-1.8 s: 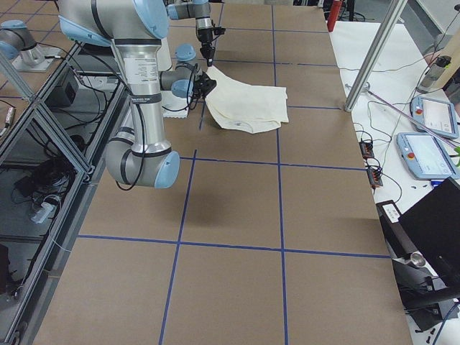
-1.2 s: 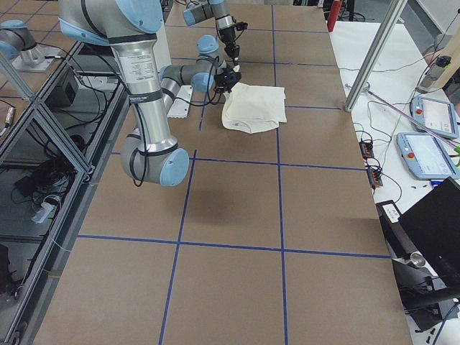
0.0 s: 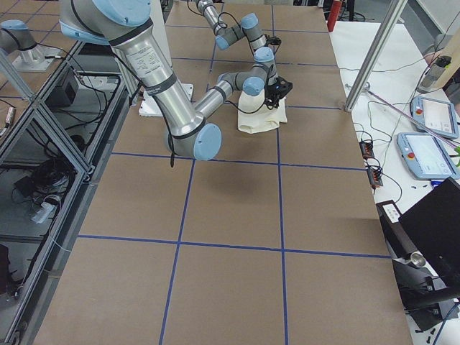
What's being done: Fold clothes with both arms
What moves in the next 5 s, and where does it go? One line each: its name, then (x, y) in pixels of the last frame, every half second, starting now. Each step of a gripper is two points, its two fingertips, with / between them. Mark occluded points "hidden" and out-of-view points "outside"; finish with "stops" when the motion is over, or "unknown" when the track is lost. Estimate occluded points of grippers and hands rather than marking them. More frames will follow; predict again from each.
robot's left gripper: (275, 79)/(275, 79) (281, 76)/(281, 76) (275, 72)/(275, 72) (264, 80)/(264, 80) (259, 85)/(259, 85) (260, 88)/(260, 88) (247, 88)/(247, 88) (238, 87)/(238, 87) (238, 84)/(238, 84) (249, 84)/(249, 84) (249, 89)/(249, 89)

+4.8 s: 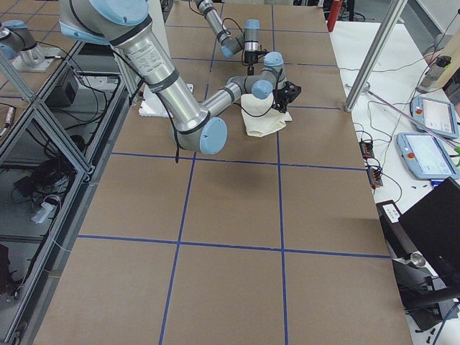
robot's left gripper: (250, 88)/(250, 88) (248, 89)/(248, 89) (247, 87)/(247, 87) (251, 71)/(251, 71) (259, 62)/(259, 62) (259, 62)/(259, 62) (261, 61)/(261, 61) (269, 54)/(269, 54) (276, 29)/(276, 29) outside outside
robot's right gripper: (285, 112)/(284, 112) (285, 112)/(285, 112) (286, 111)/(285, 113) (289, 99)/(282, 108) (266, 103)/(262, 110) (270, 110)/(270, 110) (292, 111)/(292, 111) (309, 118)/(309, 118) (306, 149)/(306, 149) (285, 175)/(285, 175) (268, 193)/(268, 193)

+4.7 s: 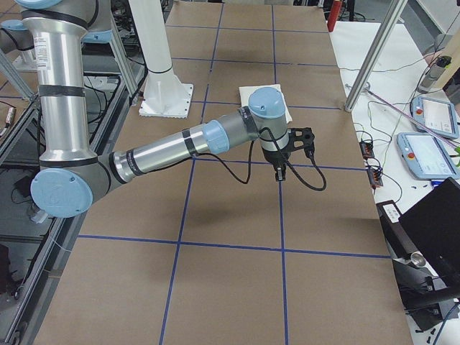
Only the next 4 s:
robot's left gripper: outside outside outside outside outside outside outside outside outside/(252, 0)
robot's right gripper: (283, 178)/(283, 178) (258, 201)/(258, 201) (245, 208)/(245, 209) (241, 202)/(242, 219) (239, 201)/(240, 225) stops

